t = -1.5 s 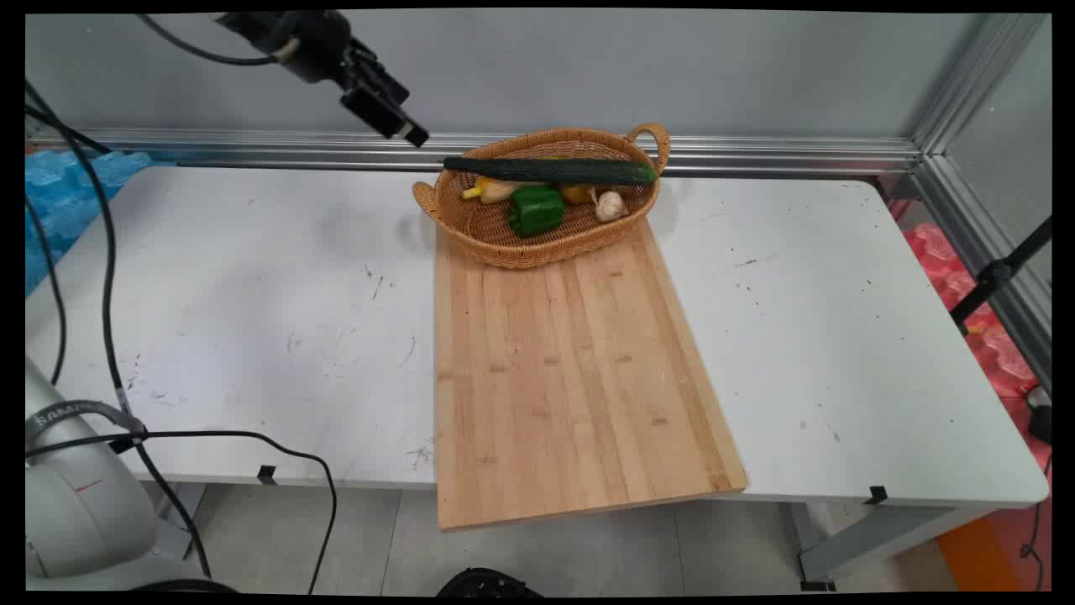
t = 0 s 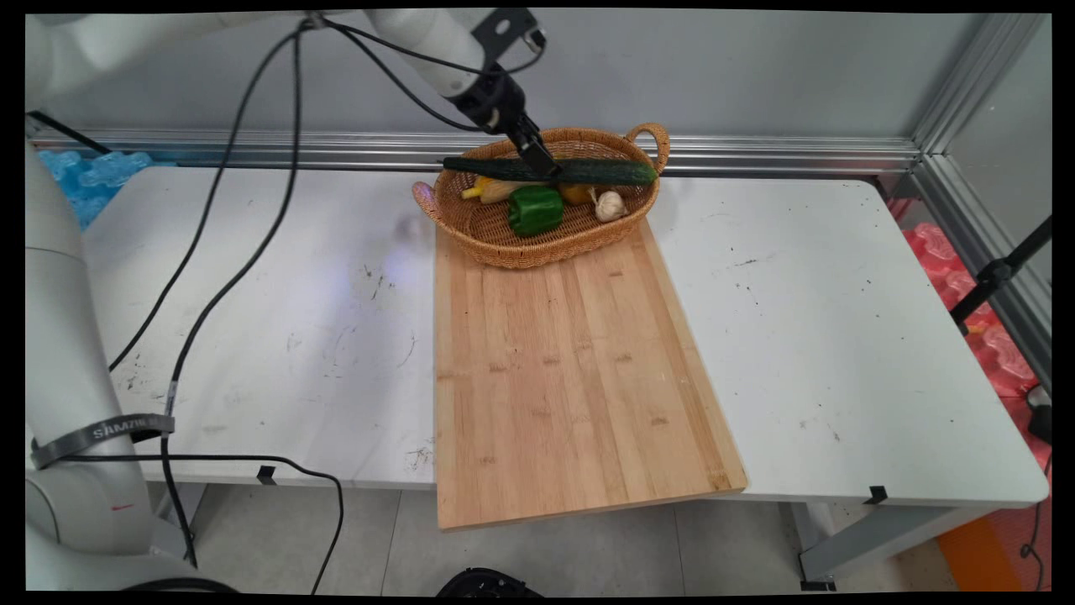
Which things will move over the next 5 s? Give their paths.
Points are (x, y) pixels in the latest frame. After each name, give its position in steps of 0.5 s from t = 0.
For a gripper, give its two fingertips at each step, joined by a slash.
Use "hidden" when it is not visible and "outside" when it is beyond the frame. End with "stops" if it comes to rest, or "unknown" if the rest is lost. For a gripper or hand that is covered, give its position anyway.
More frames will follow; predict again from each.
long green cucumber: (556, 171) (555, 171) (554, 171) (554, 157) (553, 140) (553, 127) (558, 170) (561, 223) (566, 265) (566, 292) (564, 306)
robot gripper: (549, 181)/(556, 168) (557, 181)/(562, 168) (565, 181)/(569, 168) (567, 170)/(570, 156) (567, 156)/(572, 141) (568, 145)/(573, 130) (577, 185)/(578, 168) (584, 235)/(582, 217) (594, 277)/(591, 258) (595, 302)/(591, 283) (591, 316)/(588, 296)

